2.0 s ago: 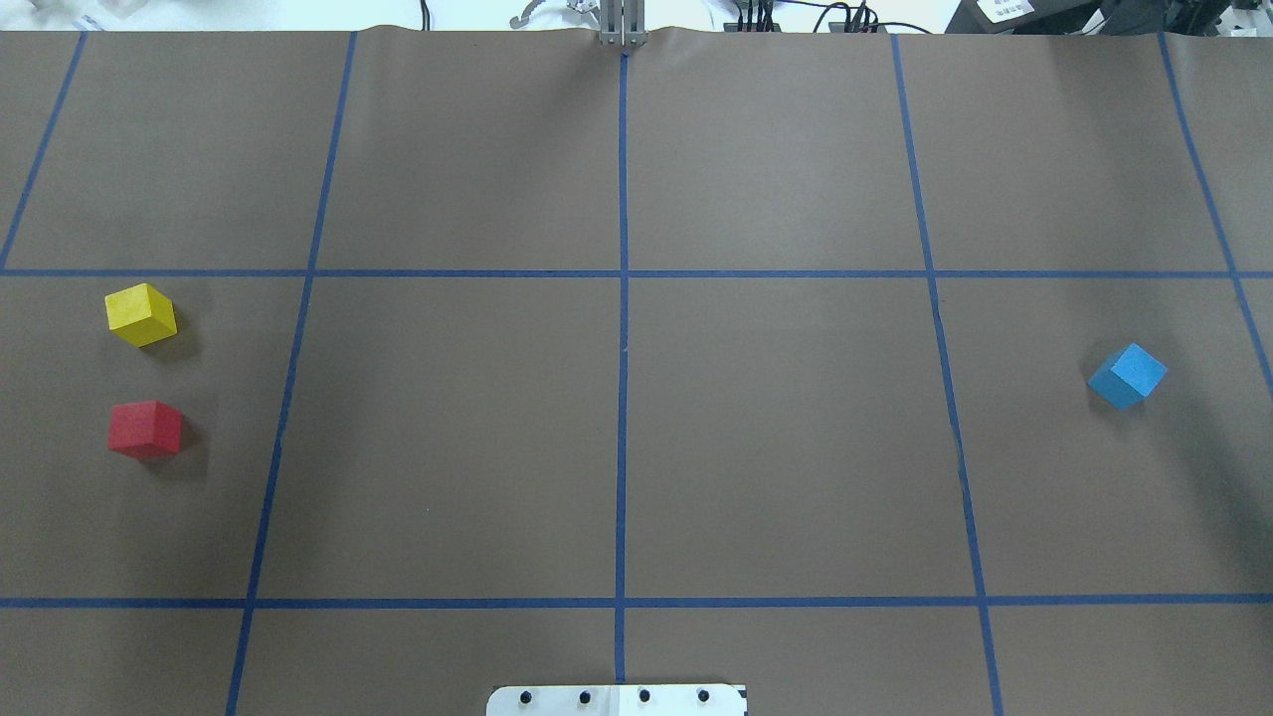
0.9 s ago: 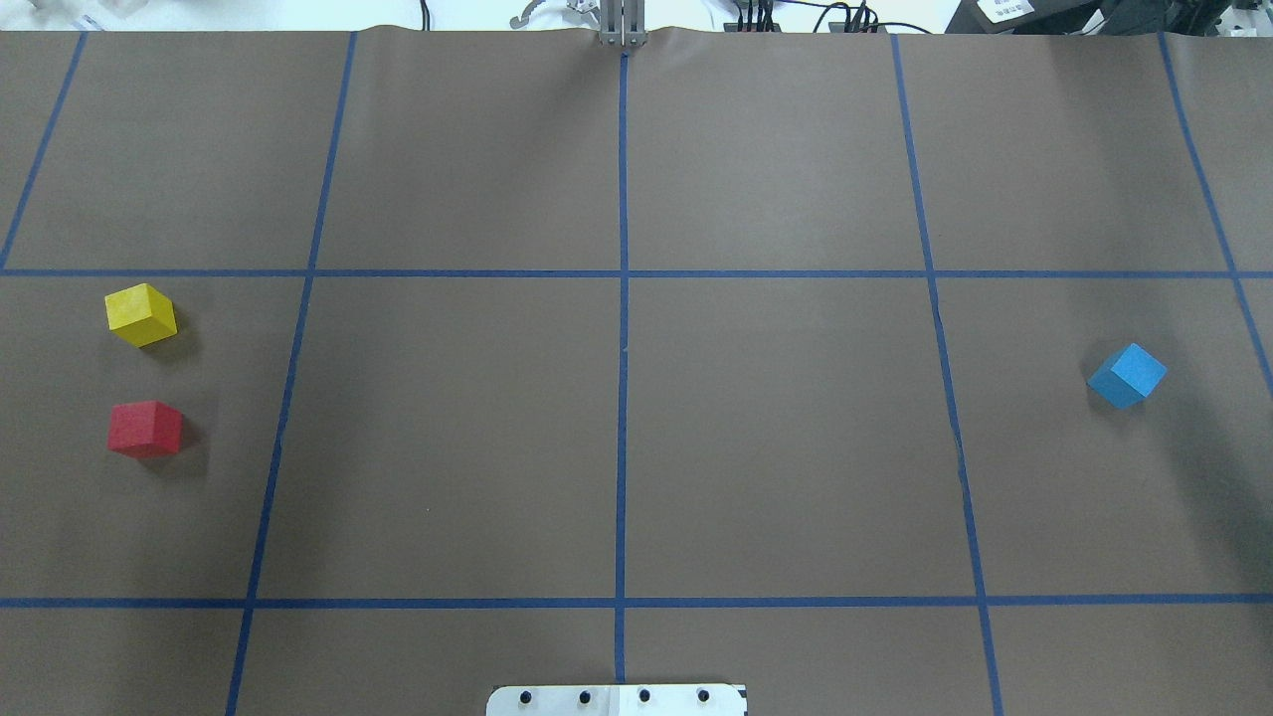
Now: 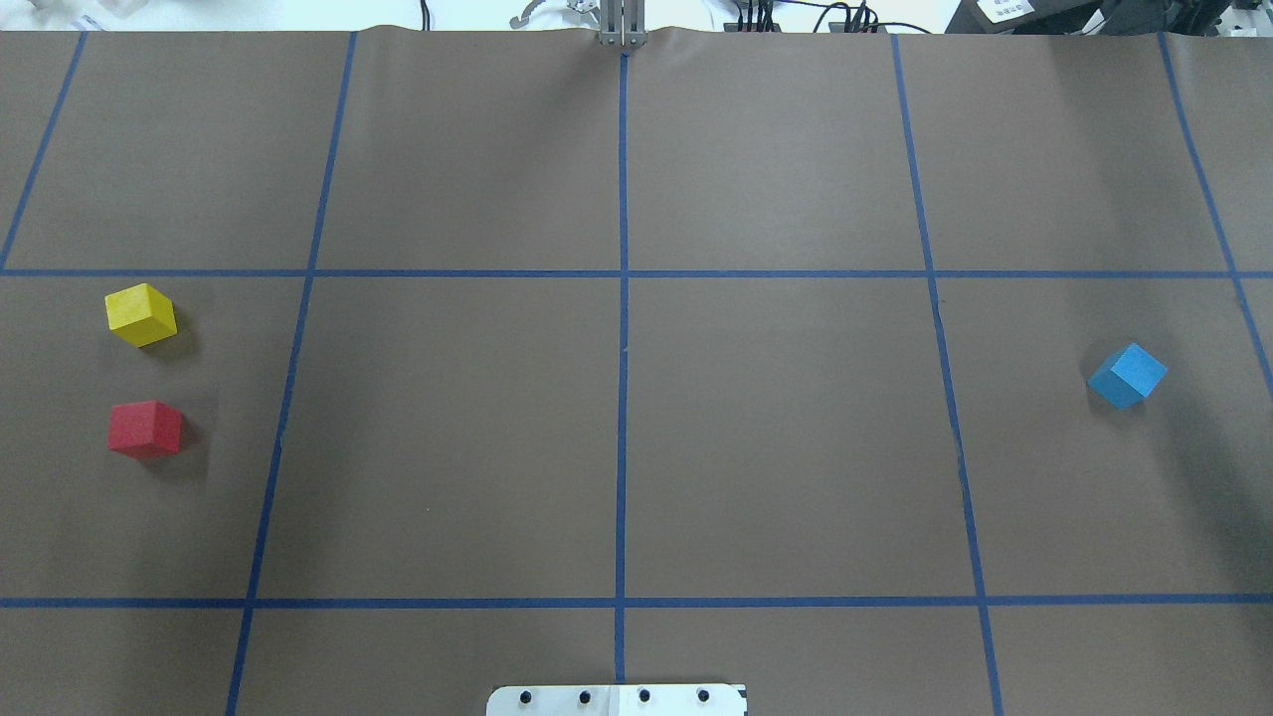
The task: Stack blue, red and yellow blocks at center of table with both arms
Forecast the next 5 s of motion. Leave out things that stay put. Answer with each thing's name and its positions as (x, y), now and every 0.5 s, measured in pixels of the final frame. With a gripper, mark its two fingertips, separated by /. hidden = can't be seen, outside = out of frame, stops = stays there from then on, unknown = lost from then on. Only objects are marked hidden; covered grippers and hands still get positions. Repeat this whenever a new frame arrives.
blue block: (1128, 376) (1128, 376) (1128, 376) (1128, 376) (1128, 376) (1128, 376) (1128, 376) (1121, 373) (1107, 369) (1087, 362) (967, 333)
robot's right gripper: outside (1218, 337)/outside (1141, 362)/(1207, 349) (1128, 372)/(1201, 376) (1120, 355)/(1193, 381) (1115, 354)/(1188, 387) (1105, 354)/(1176, 392) (1097, 359)/(1166, 398) (1087, 361)/(1140, 394) (1063, 354)/(1098, 378) (943, 323)/(978, 344)

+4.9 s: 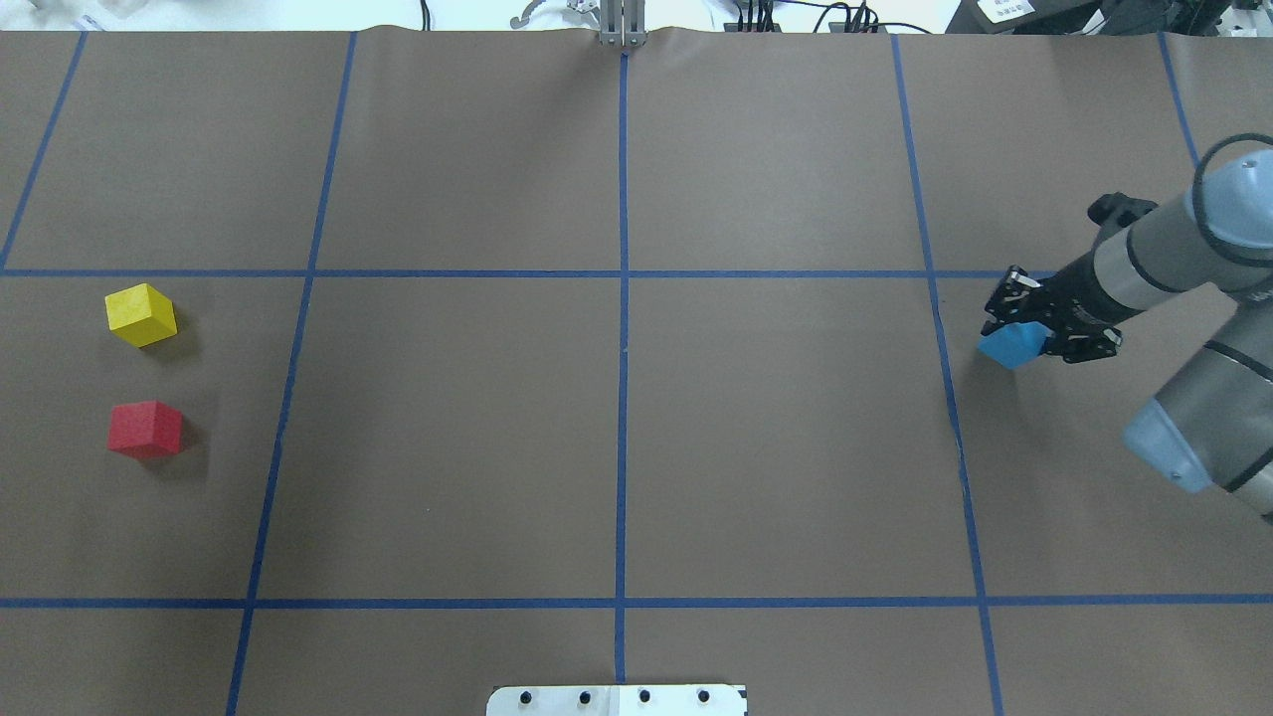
blue block: (1014, 340) (831, 314) (678, 319) (621, 344) stops
robot's right gripper: (987, 333)/(1022, 355) (805, 311)/(843, 327) (651, 318)/(691, 329) (603, 345)/(643, 353) stops

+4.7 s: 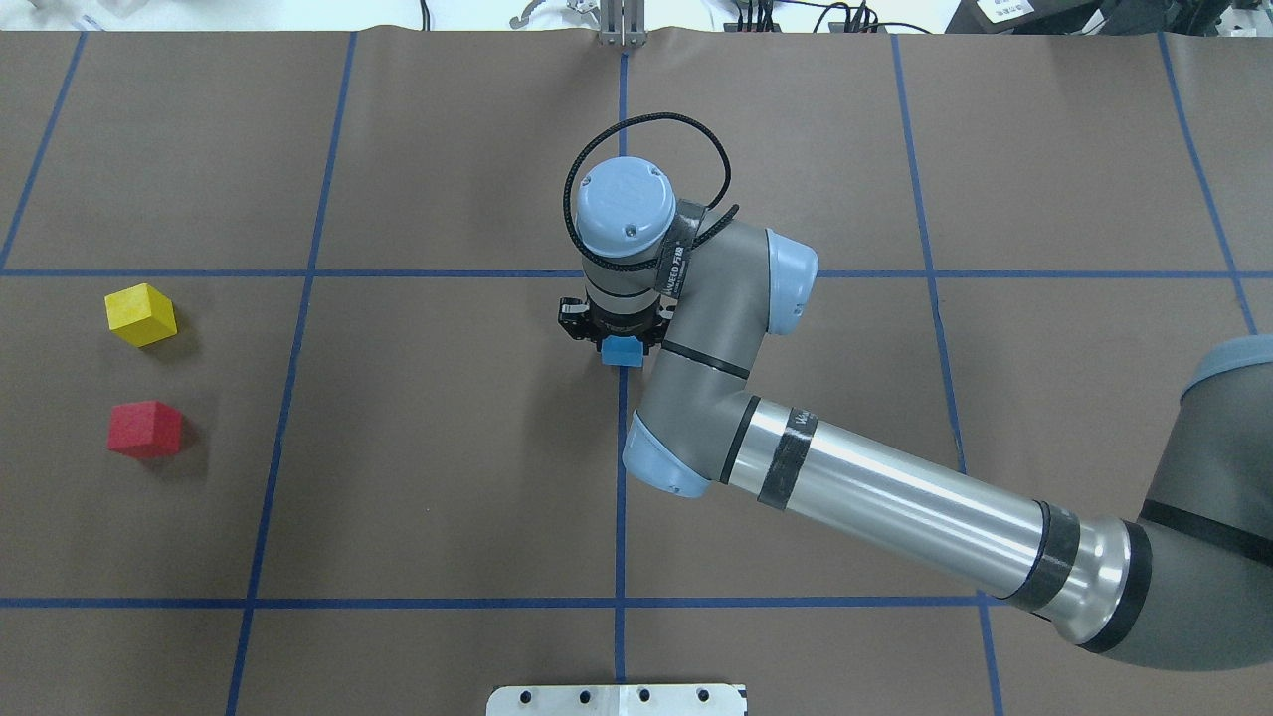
robot's left gripper: outside outside outside outside outside outside outside (28, 374)/(112, 372) (86, 418)/(168, 417) (106, 426)/(182, 428) (124, 430)/(180, 430)
robot's right gripper: (605, 347)/(644, 350) (608, 349)/(647, 351) (609, 350)/(648, 353) (608, 350)/(647, 352) (606, 350)/(650, 351) (589, 337)/(660, 339) (654, 320)/(727, 327) (765, 327)/(838, 336) (817, 338)/(890, 348) stops

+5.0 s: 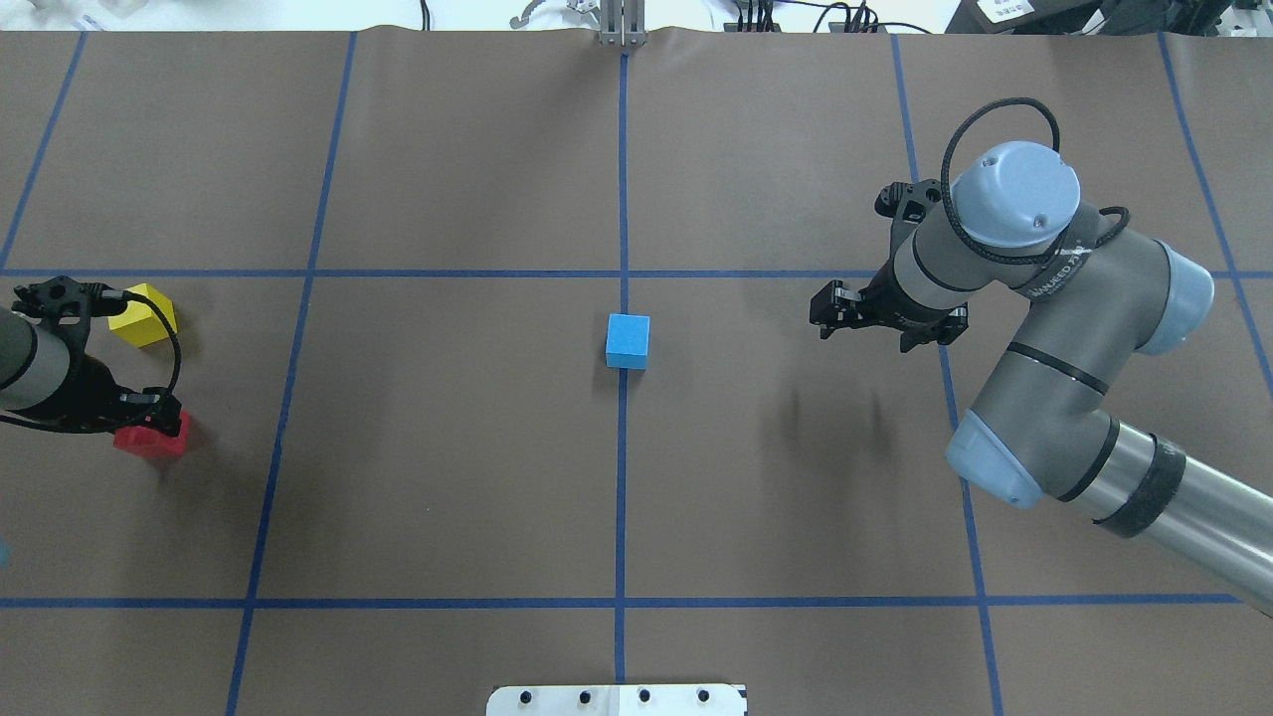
red block: (151, 432) (298, 380) (445, 329) (541, 310) (612, 305) (624, 319) stops
robot's left gripper: (124, 430)/(180, 430) (205, 394)/(250, 391) (417, 328)/(465, 323) (553, 288)/(601, 287) (594, 305)/(639, 308) (607, 317)/(651, 321) stops
robot's right gripper: (826, 335)/(899, 346) (886, 317)/(960, 334) (967, 293)/(1042, 312) (1004, 277)/(1080, 300) stops

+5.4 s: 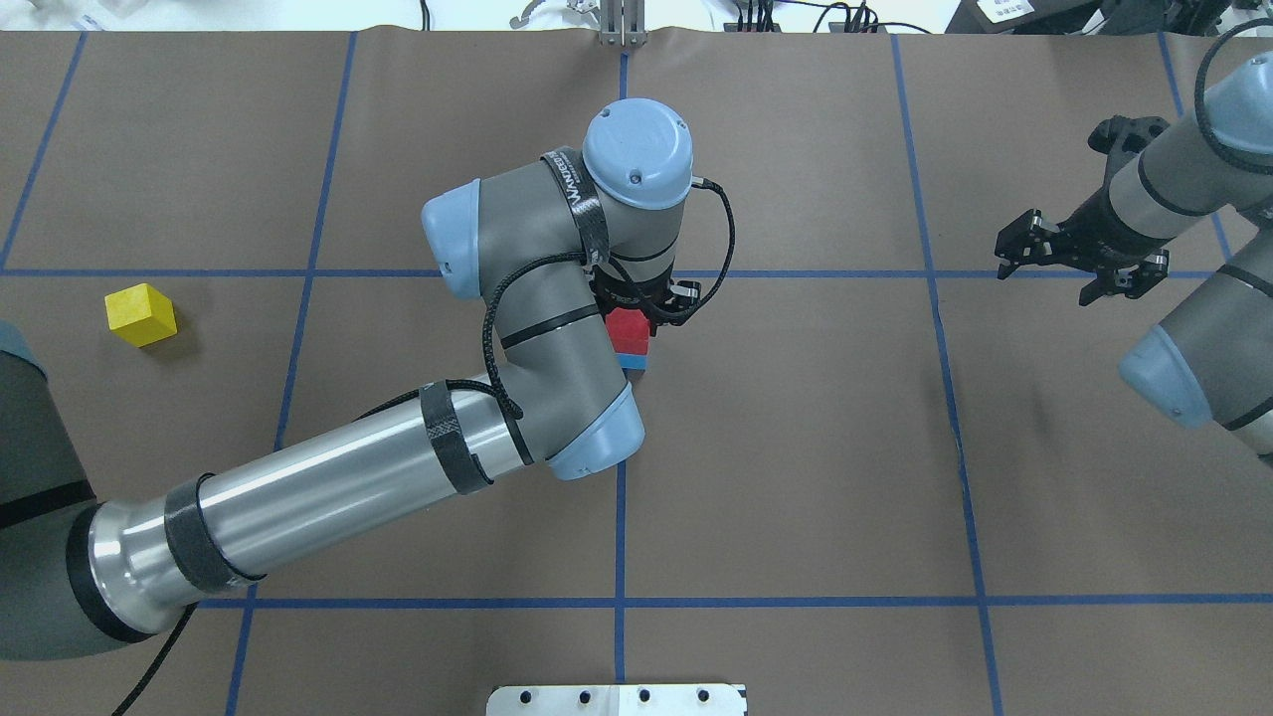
robot's left gripper: (608, 325)/(651, 331) (608, 325)/(651, 331) (607, 325)/(650, 331) (608, 325)/(651, 331) (608, 327)/(652, 333) (596, 324)/(664, 333) (585, 298)/(661, 307) (450, 280)/(529, 290) (226, 291)/(305, 298) (71, 339)/(153, 331) (93, 337)/(169, 317)

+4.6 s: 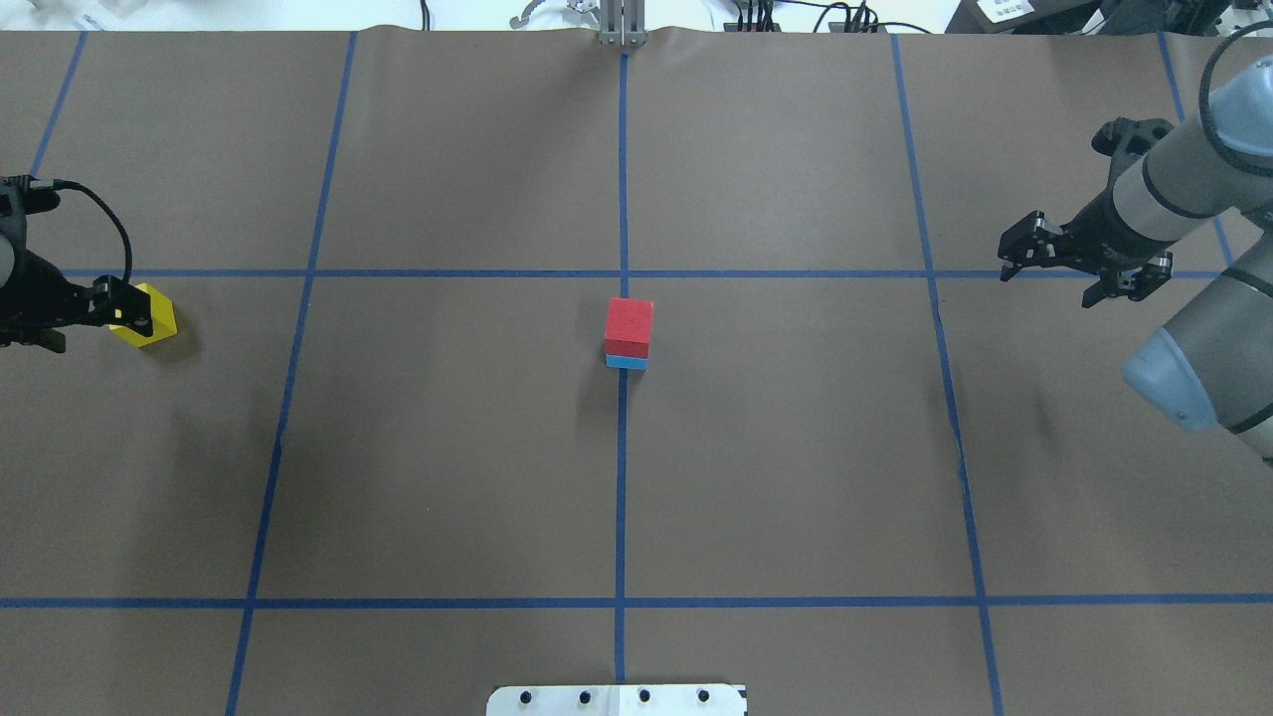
yellow block: (141, 314) (141, 314) (141, 314) (142, 315) (154, 305) (227, 261) (438, 265) (564, 272) (619, 274) (624, 295) (627, 306)
robot's left gripper: (68, 344)/(149, 332) (102, 332)/(177, 310) (107, 330)/(181, 309) (104, 333)/(178, 314) (128, 329)/(175, 317) (207, 266)/(248, 254) (424, 274)/(468, 271) (548, 278)/(596, 278) (599, 281)/(646, 283) (601, 303)/(647, 305) (604, 311)/(650, 314)

